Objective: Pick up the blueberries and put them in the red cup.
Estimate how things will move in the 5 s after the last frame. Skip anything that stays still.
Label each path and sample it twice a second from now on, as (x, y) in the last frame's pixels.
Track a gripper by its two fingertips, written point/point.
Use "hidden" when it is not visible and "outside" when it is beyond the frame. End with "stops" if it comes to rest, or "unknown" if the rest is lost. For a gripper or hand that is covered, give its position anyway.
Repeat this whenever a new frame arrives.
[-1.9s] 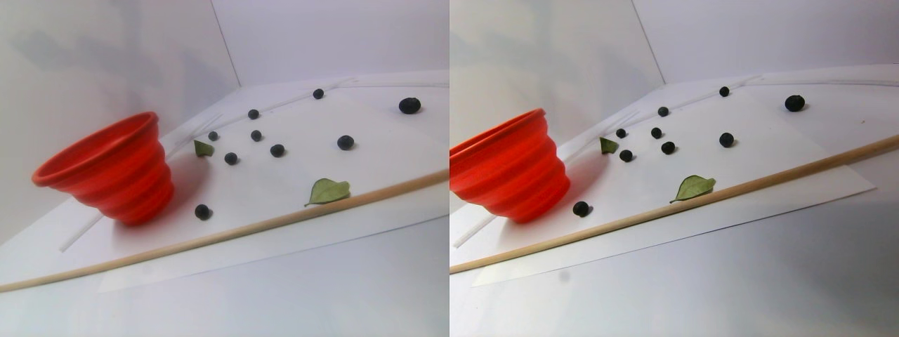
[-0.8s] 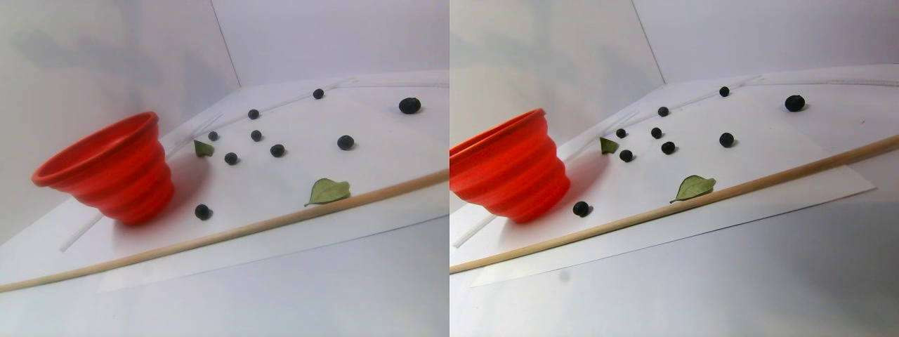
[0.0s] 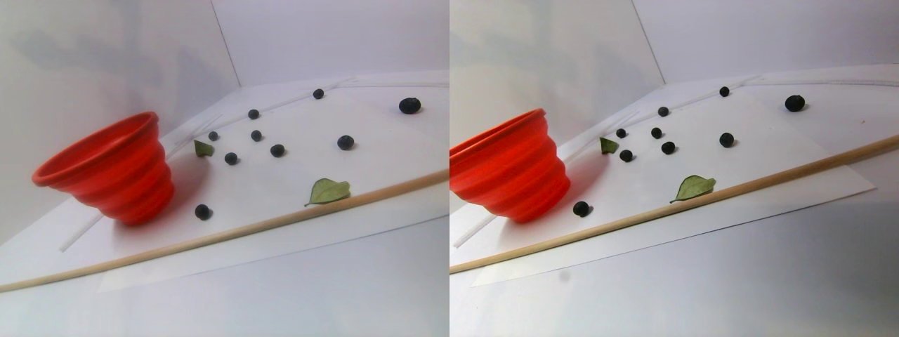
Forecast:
black gripper with pink fingertips: outside outside outside outside outside outside outside outside (228, 31)/(253, 27) (235, 41)/(259, 36) (239, 59)/(262, 53)

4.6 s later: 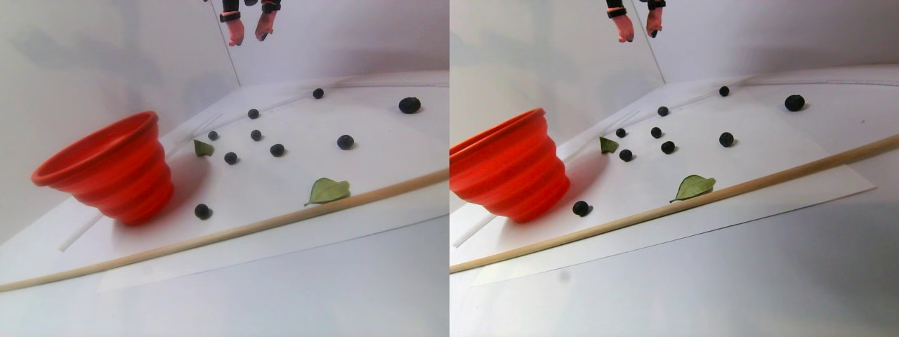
black gripper with pink fingertips: (237, 44)/(261, 38) (239, 63)/(262, 56) (241, 77)/(263, 70) (242, 88)/(263, 81) (242, 99)/(263, 92) (242, 105)/(262, 96) (242, 111)/(261, 102) (243, 116)/(261, 106) stops

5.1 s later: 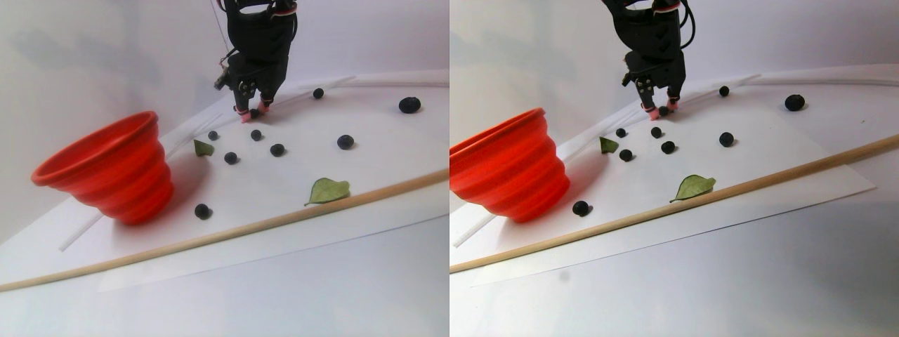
dark blueberry: (254, 114) (254, 103) (242, 92) (230, 81) (216, 71) (190, 60) (159, 53) (127, 45) (92, 49) (69, 62) hidden
black gripper with pink fingertips: (247, 119)/(261, 111) (246, 108)/(261, 100) (233, 98)/(250, 90) (221, 87)/(239, 81) (206, 76)/(226, 71) (178, 64)/(202, 60) (144, 55)/(173, 54) (109, 46)/(144, 47) (71, 48)/(113, 53) (45, 62)/(91, 67) (28, 72)/(86, 80)

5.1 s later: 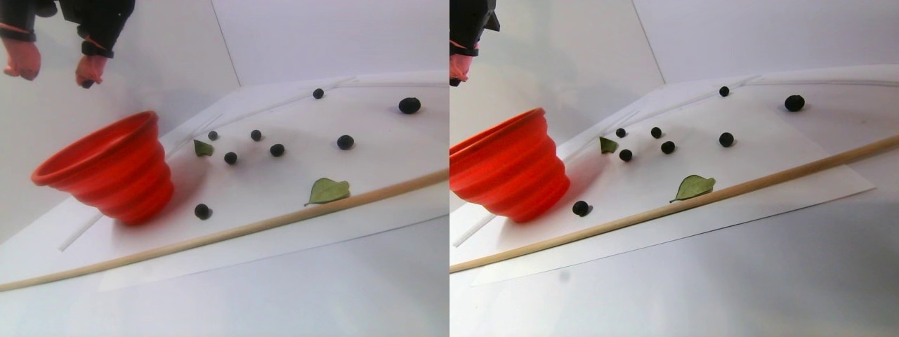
black gripper with pink fingertips: (25, 74)/(86, 83) (66, 80)/(117, 85) (107, 85)/(148, 87) (148, 90)/(180, 88) (163, 100)/(191, 96) (179, 110)/(202, 104) (189, 119)/(209, 111) (194, 127)/(213, 118) (200, 135)/(217, 125) stops

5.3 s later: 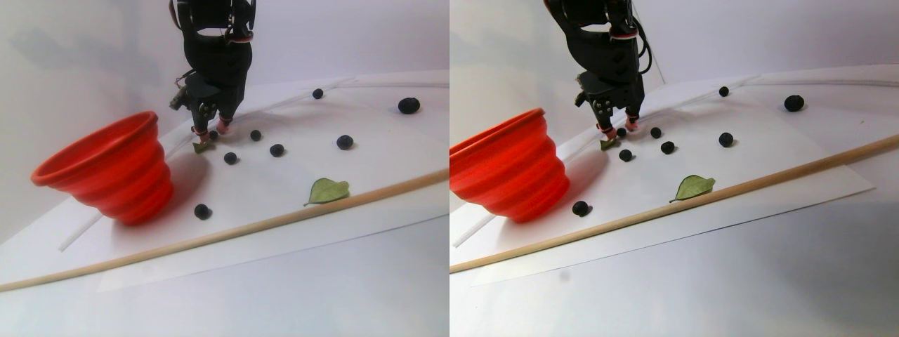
dark blueberry: (214, 136) (214, 135) (214, 134) (210, 127) (204, 116) (193, 105) (183, 95) (170, 90) (147, 79) (121, 75) (100, 79)
black gripper with pink fingertips: (204, 142)/(222, 132) (205, 141)/(221, 132) (205, 140)/(221, 131) (201, 133)/(218, 125) (194, 122)/(212, 115) (183, 109)/(203, 103) (173, 99)/(194, 94) (158, 93)/(181, 90) (133, 81)/(160, 79) (105, 78)/(136, 78) (79, 82)/(117, 85)

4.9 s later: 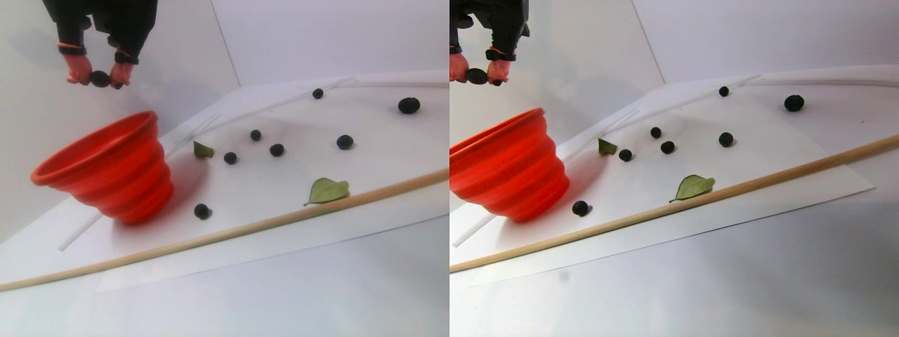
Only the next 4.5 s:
black gripper with pink fingertips: (81, 80)/(118, 83) (70, 88)/(112, 93) (58, 97)/(105, 103) (95, 98)/(136, 100) (132, 99)/(167, 98) (166, 101)/(195, 97) (193, 103)/(218, 98) (214, 108)/(237, 102) (227, 120)/(249, 110) (235, 126)/(256, 115)

